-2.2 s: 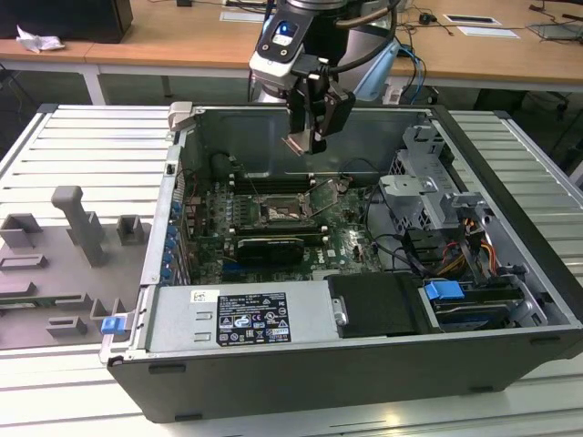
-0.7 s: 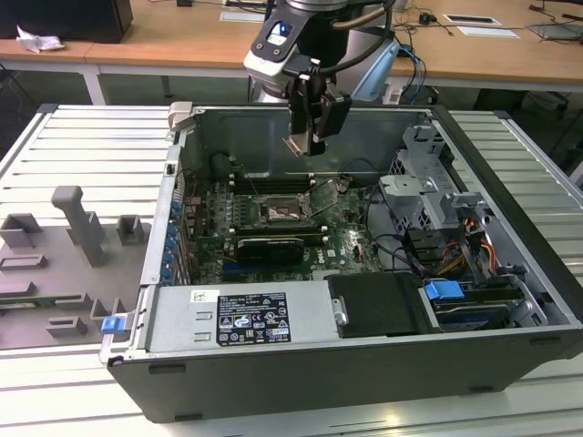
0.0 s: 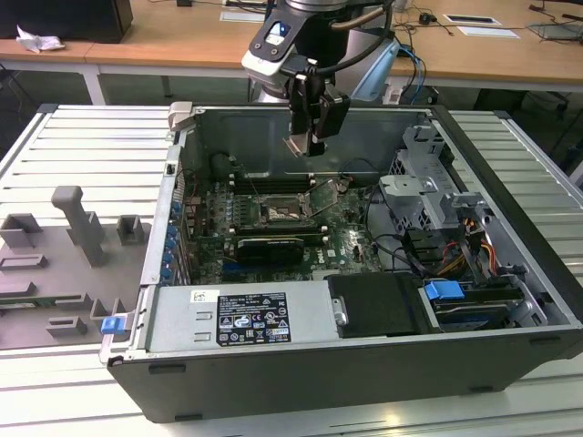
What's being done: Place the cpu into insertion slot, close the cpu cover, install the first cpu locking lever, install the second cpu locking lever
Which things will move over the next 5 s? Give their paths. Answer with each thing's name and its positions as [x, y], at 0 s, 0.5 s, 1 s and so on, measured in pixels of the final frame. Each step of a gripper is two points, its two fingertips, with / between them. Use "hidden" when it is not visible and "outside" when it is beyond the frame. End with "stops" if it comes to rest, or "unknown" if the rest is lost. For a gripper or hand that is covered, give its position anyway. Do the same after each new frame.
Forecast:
silver CPU chip: [305, 143] [305, 144] [305, 144] [306, 145] [306, 146] [306, 146] [306, 148] [306, 151] [305, 153] [305, 155] [304, 158]
gripper: [313, 160]/[300, 142] [313, 161]/[300, 142] [312, 161]/[301, 143] [312, 162]/[301, 143] [311, 163]/[303, 144] [310, 164]/[303, 145] [310, 166]/[303, 147] [310, 168]/[303, 149] [309, 170]/[303, 151] stops

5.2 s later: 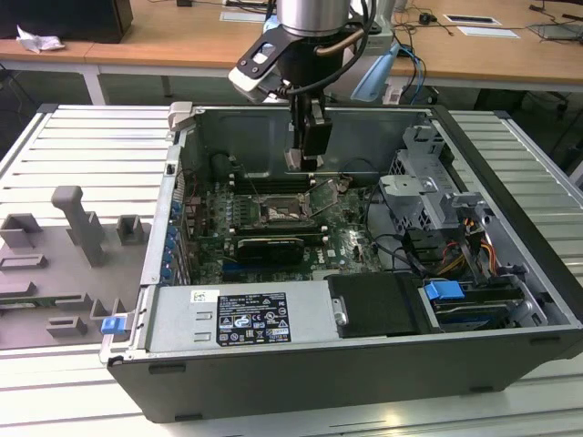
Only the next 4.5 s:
silver CPU chip: [304, 158] [303, 160] [303, 163] [302, 167] [302, 172] [298, 179] [292, 188] [290, 190] [289, 193] [287, 195]
gripper: [307, 176]/[301, 156] [307, 177]/[301, 158] [306, 179]/[300, 160] [306, 183]/[300, 164] [305, 189]/[300, 170] [303, 194]/[298, 175] [295, 202]/[290, 183] [292, 206]/[288, 187] [287, 208]/[284, 189] [286, 210]/[283, 191]

